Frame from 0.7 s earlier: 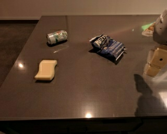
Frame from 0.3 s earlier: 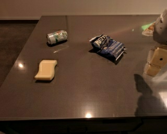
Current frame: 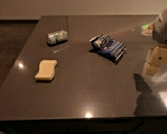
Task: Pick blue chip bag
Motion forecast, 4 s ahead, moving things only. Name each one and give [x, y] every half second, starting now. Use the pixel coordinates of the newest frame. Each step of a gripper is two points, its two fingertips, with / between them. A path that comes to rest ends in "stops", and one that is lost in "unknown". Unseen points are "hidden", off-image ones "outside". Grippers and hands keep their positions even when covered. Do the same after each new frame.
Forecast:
blue chip bag: [108, 47] [108, 47] [108, 47] [108, 47] [108, 47] [108, 46] [107, 44] [106, 39] [105, 33]
robot gripper: [145, 76]/[142, 33] [132, 68]/[135, 32] [123, 62]/[131, 32] [117, 57]/[127, 33] [111, 56]/[121, 37] [109, 56]/[116, 42] [108, 53]/[113, 45] [109, 48]/[111, 45] [109, 42]/[111, 39]

